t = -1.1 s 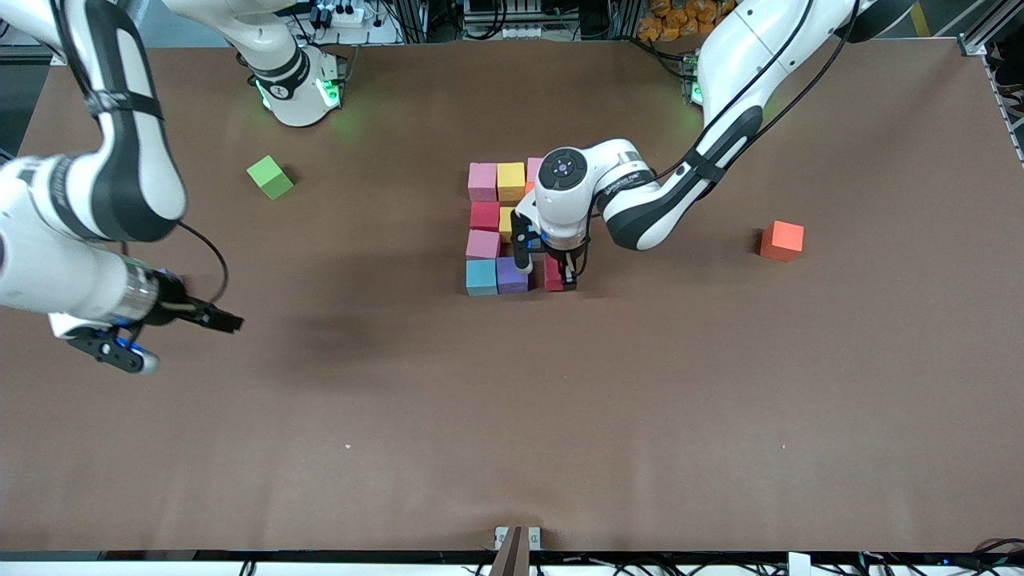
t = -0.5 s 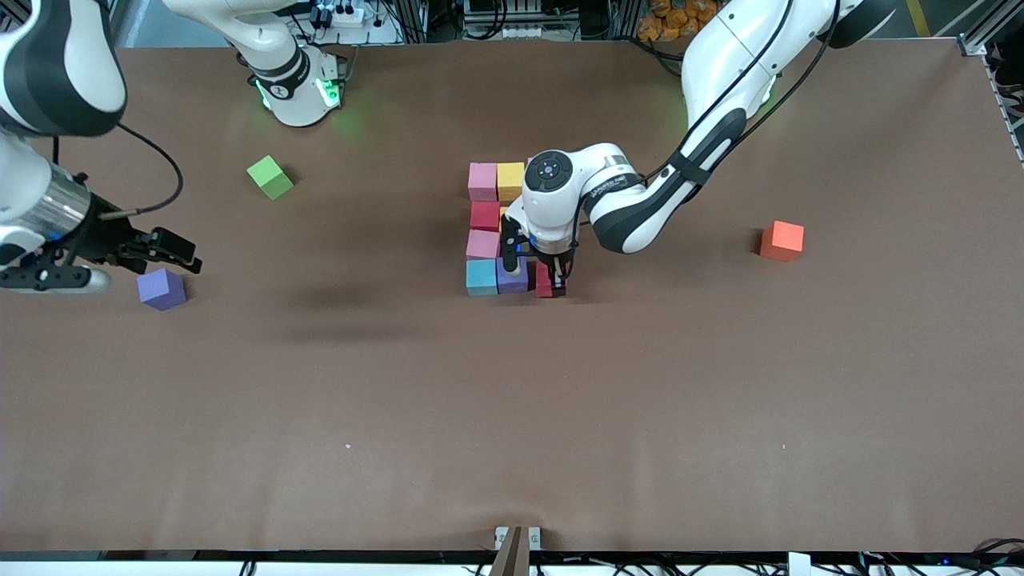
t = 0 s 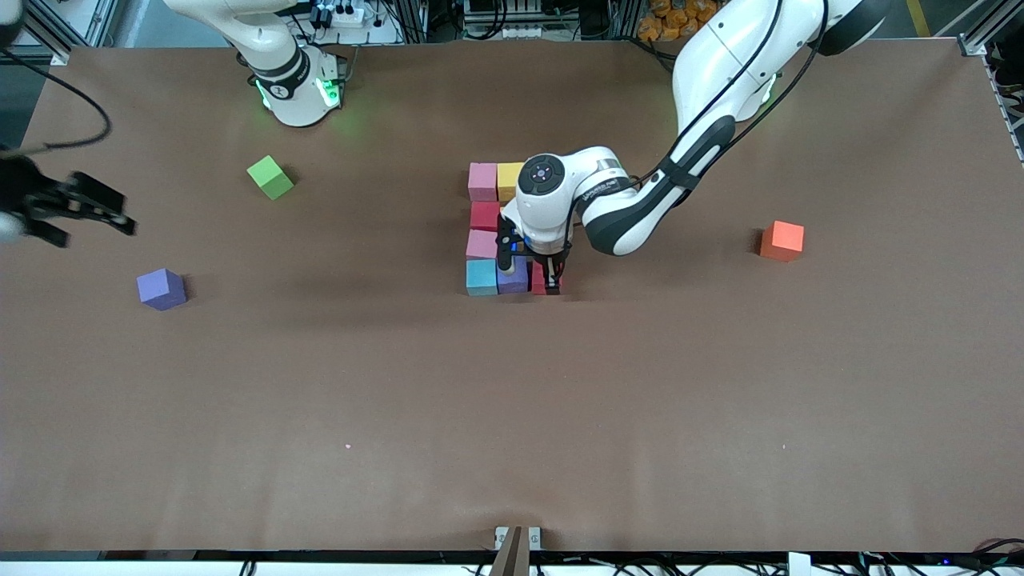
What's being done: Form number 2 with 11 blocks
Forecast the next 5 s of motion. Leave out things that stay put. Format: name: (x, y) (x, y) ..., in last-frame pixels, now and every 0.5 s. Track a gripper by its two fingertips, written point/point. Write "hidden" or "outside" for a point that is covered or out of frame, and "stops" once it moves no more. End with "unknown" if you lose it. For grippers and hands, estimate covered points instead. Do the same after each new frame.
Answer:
robot's left gripper: (552, 265)/(553, 289) (551, 264)/(552, 287) (551, 264)/(552, 287) (550, 264)/(552, 288) (549, 265)/(550, 288) (546, 257)/(550, 293) (531, 249)/(534, 287) (534, 255)/(547, 295) (603, 269)/(639, 309) (750, 275)/(806, 305) (893, 222)/(967, 234)
robot's right gripper: (76, 243)/(137, 232) outside/(76, 218) (17, 230)/(90, 228) (32, 232)/(102, 229) (36, 232)/(105, 230) (46, 232)/(109, 228) stops

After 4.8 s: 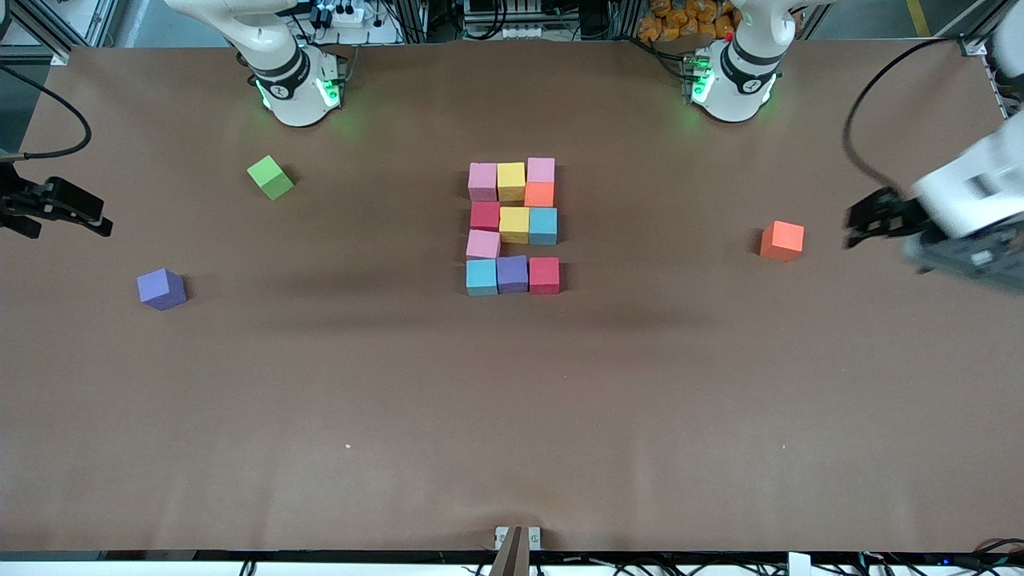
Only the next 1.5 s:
robot's left gripper: (852, 243)/(920, 264) (908, 207)/(983, 208) (914, 206)/(988, 204) (886, 203)/(959, 204)

